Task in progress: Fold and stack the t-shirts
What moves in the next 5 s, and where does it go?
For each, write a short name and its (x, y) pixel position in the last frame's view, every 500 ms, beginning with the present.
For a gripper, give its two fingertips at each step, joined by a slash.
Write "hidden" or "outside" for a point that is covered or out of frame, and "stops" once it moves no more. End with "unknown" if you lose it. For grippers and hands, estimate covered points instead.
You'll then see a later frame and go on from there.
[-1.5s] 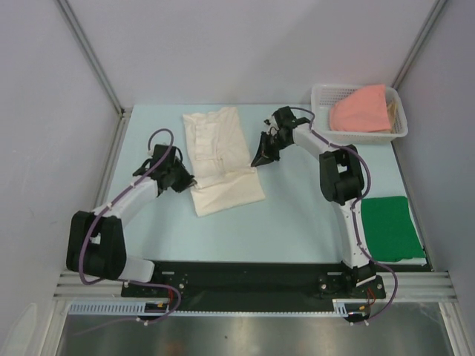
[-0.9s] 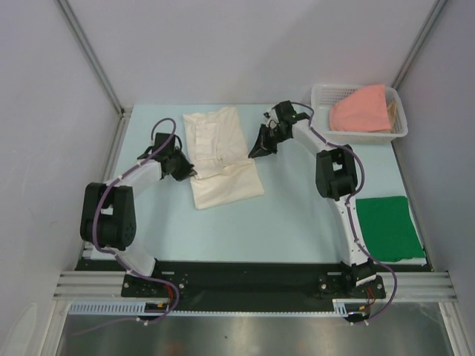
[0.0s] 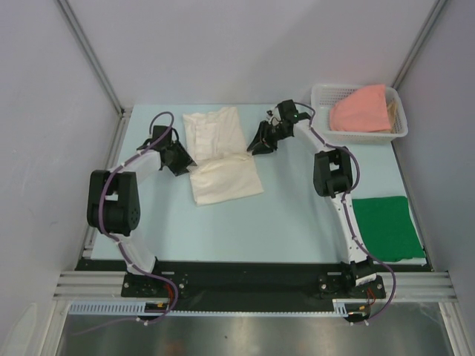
cream t-shirt: (221, 157) (221, 157) (221, 157) (221, 157) (221, 157) (221, 157) (221, 157) (221, 157) (222, 160) (229, 178) (231, 186)
robot's left gripper: (188, 170)/(195, 164) (199, 171)/(205, 168) (203, 195)/(205, 194) (189, 205)/(203, 196) (192, 221)/(197, 208) (198, 216)/(198, 206) (198, 212)/(197, 203) (198, 209)/(197, 204) (197, 205)/(197, 205) (195, 219)/(195, 219) (187, 233)/(187, 233)
robot's right gripper: (249, 150)/(253, 154) (255, 156)/(260, 160) (254, 185)/(254, 185) (265, 189)/(272, 192) (253, 193)/(260, 201) (257, 190)/(260, 197) (259, 190)/(261, 196) (259, 189)/(261, 194) (262, 194)/(262, 194) (268, 217)/(268, 217) (272, 235)/(272, 235)

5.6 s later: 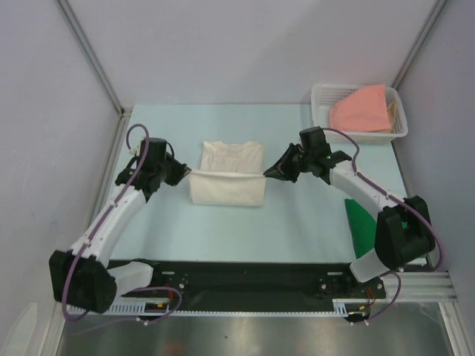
cream t-shirt: (229, 174) (229, 171) (230, 168) (230, 165) (230, 161) stops
robot's left gripper: (188, 170)/(188, 170) (198, 146)/(198, 146) (200, 142)/(200, 142) (202, 135)/(202, 135) (207, 129)/(207, 129) (183, 119)/(196, 109) (193, 170)/(207, 164) (185, 175)/(200, 170) (185, 180)/(199, 174) (220, 176)/(238, 182) (247, 181)/(253, 198)
robot's right gripper: (266, 174)/(266, 174) (264, 151)/(264, 151) (262, 145)/(262, 145) (262, 139)/(262, 139) (263, 139)/(263, 139) (267, 127)/(279, 136) (259, 143)/(275, 147) (261, 147)/(271, 150) (260, 145)/(268, 150) (265, 150)/(278, 159) (296, 149)/(309, 160)

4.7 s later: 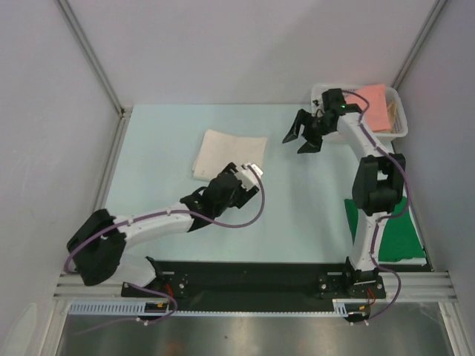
cream t-shirt: (230, 159) (230, 159) (230, 159) (230, 158) (230, 158) (229, 158) (227, 159) (248, 171) (295, 182) (351, 188) (373, 185)
robot's left gripper: (233, 175)/(247, 189) (249, 185)/(252, 203) (256, 180)/(256, 195) (252, 181)/(252, 185) (252, 175)/(252, 175) (249, 167)/(249, 167) (248, 166)/(248, 166) (225, 155)/(241, 173) (197, 184)/(216, 197) (208, 192)/(225, 207) (209, 193)/(226, 209)
robot's right gripper: (284, 143)/(298, 152) (293, 158)/(306, 169) (296, 154)/(308, 165) (288, 148)/(301, 159) (271, 149)/(284, 162) (252, 150)/(263, 165) (251, 151)/(255, 158) (265, 163)/(265, 163) (334, 179)/(335, 179) (381, 173)/(381, 173) (396, 170)/(396, 170)

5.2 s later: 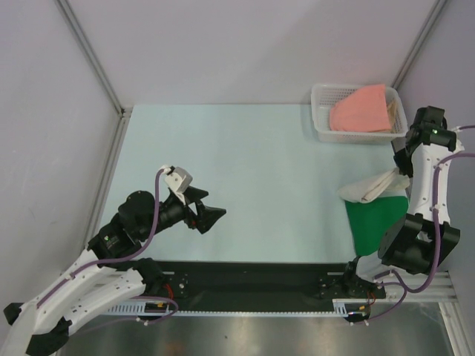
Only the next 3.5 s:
cream t-shirt: (375, 186) (381, 185) (384, 188) (379, 200) (385, 218) (388, 228) stops
robot's left gripper: (210, 193)/(226, 209) (211, 194)/(227, 210) (211, 194)/(227, 210) (210, 194)/(227, 211) (209, 195)/(226, 212) (207, 196)/(224, 213) (201, 207)/(219, 217) (205, 226)/(217, 223)
robot's right gripper: (402, 172)/(403, 172) (407, 169)/(407, 169) (414, 174)/(414, 174) (413, 192)/(414, 193) (408, 206)/(416, 225) (400, 195)/(416, 219) (288, 195)/(312, 206) (284, 222)/(294, 235)

